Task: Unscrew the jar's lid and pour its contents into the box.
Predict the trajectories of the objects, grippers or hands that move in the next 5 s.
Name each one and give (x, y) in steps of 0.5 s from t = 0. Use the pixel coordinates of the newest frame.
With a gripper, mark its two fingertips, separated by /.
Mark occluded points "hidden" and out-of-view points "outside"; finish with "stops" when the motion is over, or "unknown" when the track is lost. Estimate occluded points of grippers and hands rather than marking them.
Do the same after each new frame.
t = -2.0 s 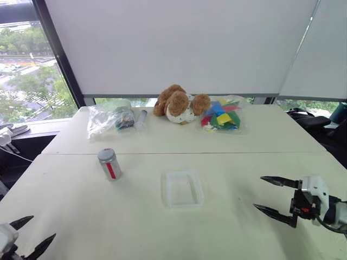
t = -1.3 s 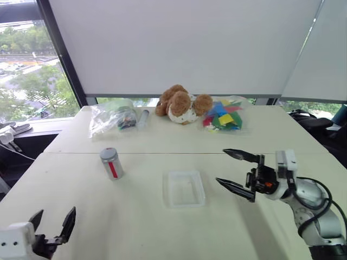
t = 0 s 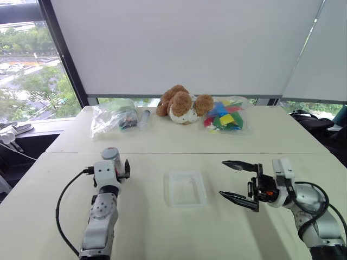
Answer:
silver metal jar: (112, 165) (115, 166) (129, 165) (160, 176) (164, 182) (170, 193) (170, 194) (160, 180) (162, 178) stops
gray lid with red mark: (108, 154) (112, 157) (125, 152) (158, 161) (164, 167) (171, 178) (168, 178) (159, 165) (161, 163) stops
left gripper: (102, 161)/(127, 159) (107, 161)/(123, 160) (128, 157)/(142, 165) (163, 166)/(170, 180) (168, 171)/(175, 188) (176, 180)/(181, 203) (176, 179)/(181, 203) (164, 169)/(172, 186) (166, 168)/(174, 183) stops
right gripper: (221, 162)/(219, 192) (222, 163)/(219, 192) (194, 147)/(188, 175) (157, 141)/(149, 167) (153, 154)/(151, 179) (155, 170)/(162, 194) (155, 166)/(168, 196) (165, 148)/(170, 179) (156, 147)/(155, 175) (154, 147)/(151, 173) (163, 148)/(162, 172)

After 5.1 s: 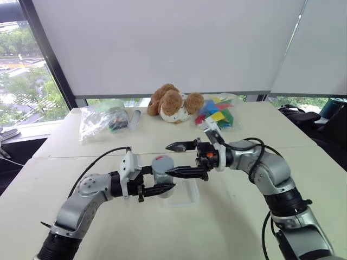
silver metal jar: (164, 180) (164, 180) (164, 180) (164, 180) (164, 180) (164, 180) (161, 179) (148, 173) (140, 167) (141, 161) (155, 154)
gray lid with red mark: (163, 165) (162, 165) (163, 165) (163, 165) (163, 165) (163, 165) (175, 165) (233, 167) (261, 178) (265, 185) (265, 185)
left gripper: (168, 169)/(176, 185) (168, 169)/(175, 185) (168, 169)/(175, 185) (168, 169)/(176, 185) (168, 169)/(176, 185) (168, 169)/(176, 185) (166, 168)/(173, 183) (151, 164)/(160, 177) (143, 159)/(152, 171) (144, 153)/(152, 165) (159, 146)/(165, 159)
right gripper: (165, 148)/(165, 172) (161, 145)/(160, 171) (151, 148)/(149, 174) (156, 148)/(154, 173) (161, 149)/(161, 174) (156, 152)/(156, 175) (164, 156)/(162, 174) (227, 159)/(221, 170) (259, 163)/(248, 174) (259, 158)/(248, 178) (235, 167)/(231, 194)

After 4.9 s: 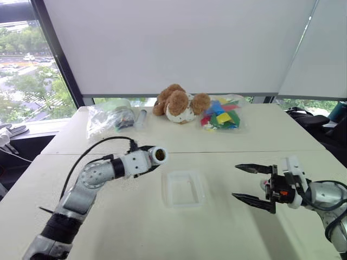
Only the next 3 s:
silver metal jar: (152, 155) (170, 151) (176, 157) (167, 147) (108, 153) (68, 176) (67, 179)
brown almond: hidden hidden (181, 188) (189, 193) stops
left gripper: (155, 146)/(161, 163) (175, 146)/(179, 144) (180, 155)/(186, 158) (170, 142)/(175, 141) (102, 149)/(120, 152) (61, 171)/(80, 170) (57, 179)/(85, 178)
right gripper: (235, 166)/(232, 194) (236, 170)/(231, 196) (234, 167)/(225, 191) (229, 168)/(221, 191) (219, 162)/(211, 187) (206, 159)/(201, 186) (206, 160)/(201, 187)

